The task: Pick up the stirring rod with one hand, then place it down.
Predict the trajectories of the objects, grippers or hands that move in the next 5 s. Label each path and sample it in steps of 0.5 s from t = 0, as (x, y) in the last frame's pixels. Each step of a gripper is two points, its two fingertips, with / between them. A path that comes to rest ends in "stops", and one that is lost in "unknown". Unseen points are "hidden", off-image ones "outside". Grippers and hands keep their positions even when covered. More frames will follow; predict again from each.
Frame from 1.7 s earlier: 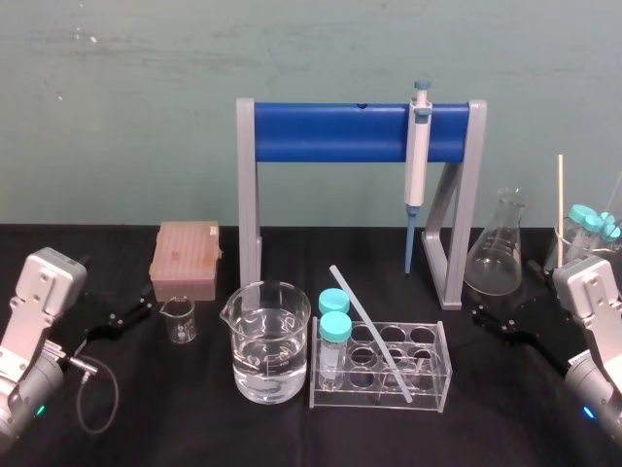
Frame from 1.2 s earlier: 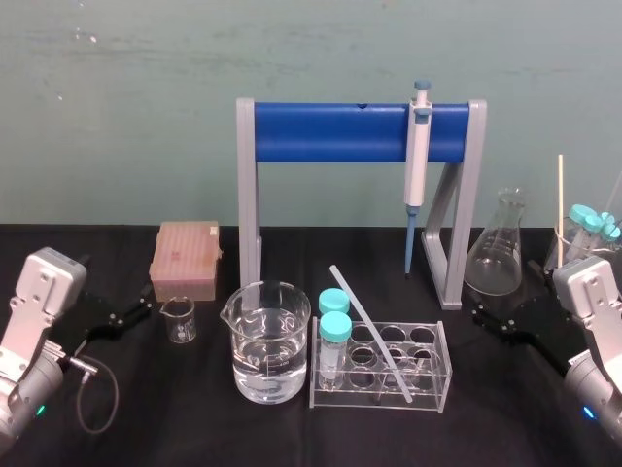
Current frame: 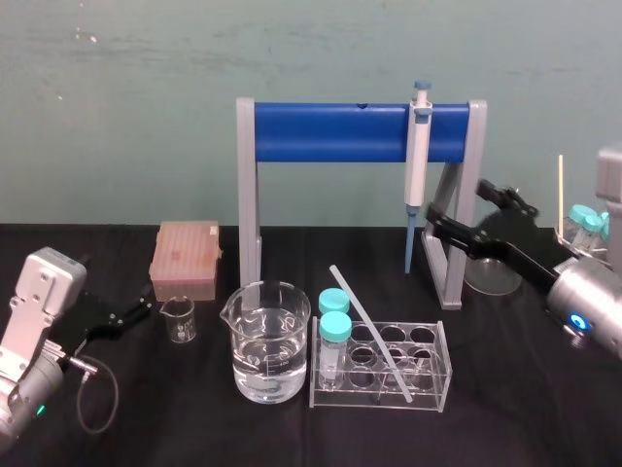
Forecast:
translucent white stirring rod: (372, 334) (372, 334) (372, 334) (372, 334) (372, 334) (372, 334) (373, 328) (379, 299) (399, 240) (431, 184) (435, 182)
robot's right gripper: (424, 203)/(470, 183) (321, 235)/(357, 197) (306, 291)/(339, 253) (310, 308)/(342, 271) (311, 306)/(343, 270) (317, 298)/(336, 277) (329, 291)/(333, 286) (339, 261)/(342, 257) (381, 176)/(385, 173) (420, 119)/(424, 115) (423, 118)/(427, 114)

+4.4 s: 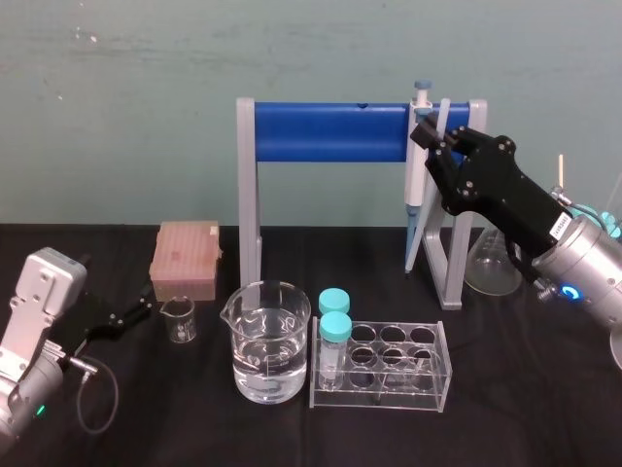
translucent white stirring rod: (431, 185) (434, 182) (437, 182) (437, 184) (437, 185) (435, 186) (436, 187) (429, 211) (415, 257) (402, 288) (393, 304)
robot's right gripper: (417, 123)/(421, 119) (423, 117)/(427, 113) (425, 121)/(428, 117) (425, 122)/(429, 119) (423, 123)/(427, 119) (421, 124)/(425, 121) (423, 125)/(426, 121) (420, 135)/(424, 131) (391, 215)/(394, 211) (379, 231)/(382, 227) (369, 256)/(372, 253)

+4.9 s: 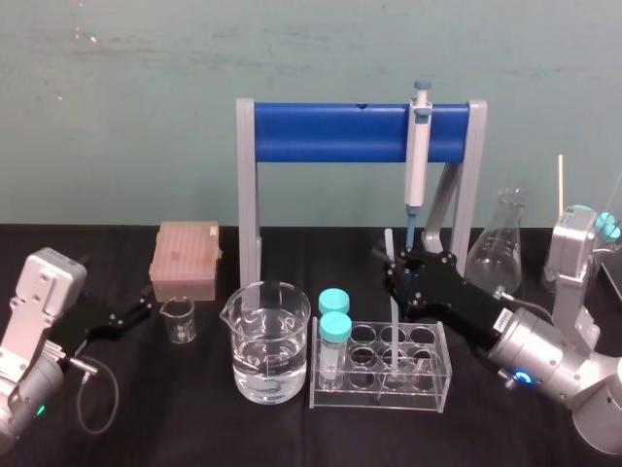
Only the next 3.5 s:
translucent white stirring rod: (394, 303) (392, 311) (390, 318) (383, 326) (379, 331) stops
robot's right gripper: (370, 251)/(374, 248) (366, 268)/(369, 265) (364, 270)/(367, 267) (355, 274)/(370, 259) (347, 282)/(378, 251) (420, 221)/(469, 199) (501, 257)/(556, 254) (496, 265)/(550, 263)

